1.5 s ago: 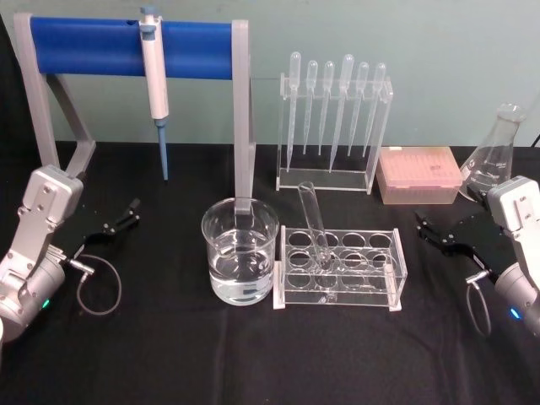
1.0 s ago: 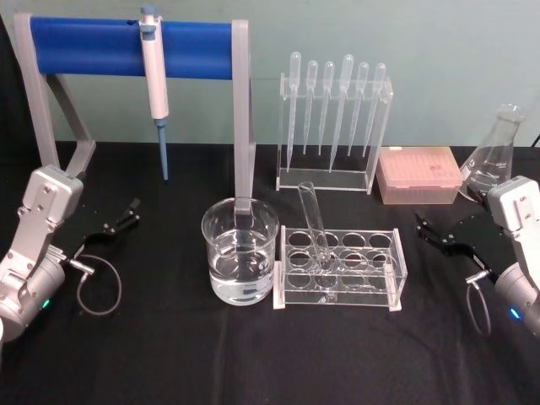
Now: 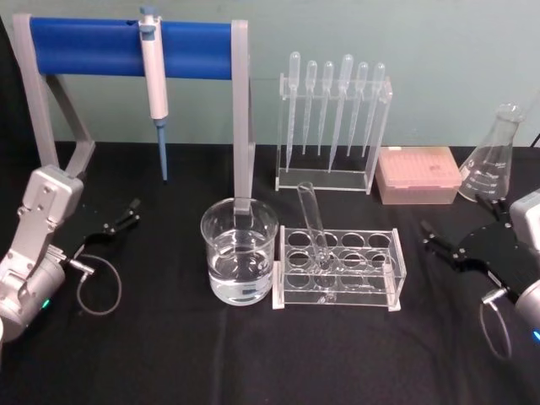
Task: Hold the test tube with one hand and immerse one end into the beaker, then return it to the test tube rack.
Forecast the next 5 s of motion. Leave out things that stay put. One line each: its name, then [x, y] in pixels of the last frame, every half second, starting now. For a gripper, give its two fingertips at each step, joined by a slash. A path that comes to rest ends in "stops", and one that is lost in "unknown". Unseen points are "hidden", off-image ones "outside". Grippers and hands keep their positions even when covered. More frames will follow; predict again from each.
glass test tube: [318, 240] [318, 240] [318, 240] [321, 233] [327, 213] [334, 193] [334, 185] stops
robot's right gripper: [425, 229]/[476, 199] [337, 251]/[377, 208] [292, 242]/[327, 199] [290, 229]/[313, 203] [300, 217]/[309, 208] [317, 175]/[328, 167] [317, 164]/[328, 156] stops

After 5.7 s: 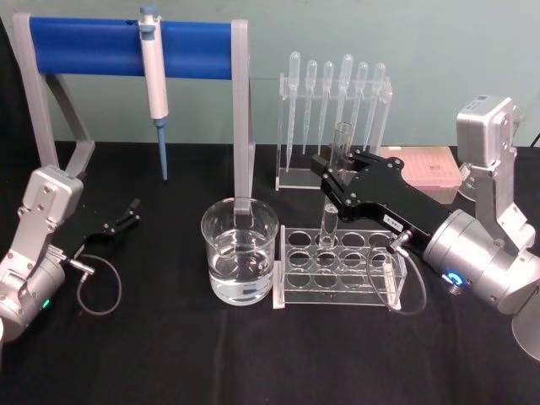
glass test tube: [334, 186] [334, 186] [334, 186] [334, 185] [303, 165] [262, 169] [243, 200] [247, 221] stops
robot's right gripper: [316, 165]/[327, 157] [316, 165]/[327, 157] [316, 166]/[327, 157] [316, 166]/[327, 157] [288, 144]/[300, 135] [230, 142]/[241, 133] [222, 187]/[232, 177] [227, 206]/[236, 197] stops

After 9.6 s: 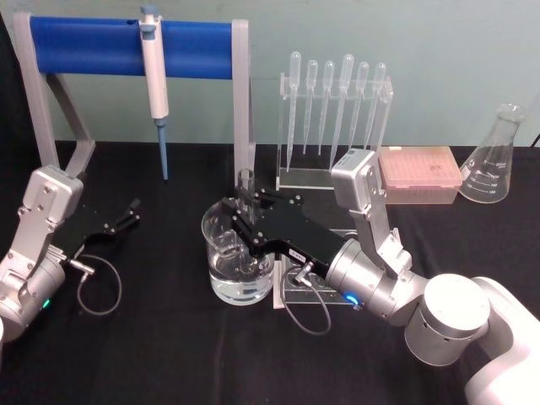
glass test tube: [247, 222] [247, 222] [247, 222] [247, 222] [247, 222] [247, 222] [247, 222] [247, 222] [247, 222] [248, 213] [249, 168]
robot's right gripper: [227, 207]/[236, 198] [227, 207]/[236, 198] [227, 207]/[236, 198] [227, 207]/[236, 198] [227, 207]/[236, 198] [227, 207]/[236, 198] [227, 207]/[236, 198] [227, 207]/[236, 198] [227, 207]/[236, 198] [227, 207]/[236, 198] [221, 161]/[232, 151]

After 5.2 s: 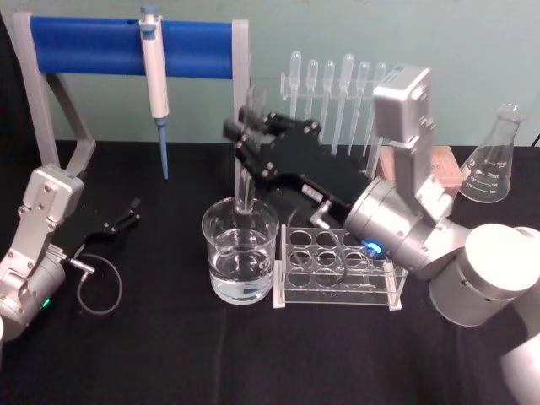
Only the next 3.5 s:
glass test tube: [250, 150] [328, 137] [342, 186] [333, 209] [325, 231] [322, 236] stops
robot's right gripper: [229, 131]/[240, 121] [310, 114]/[323, 106] [325, 165]/[337, 157] [318, 188]/[329, 180] [304, 211]/[314, 202] [300, 221]/[321, 203] [345, 239]/[391, 211] [432, 217]/[487, 204]

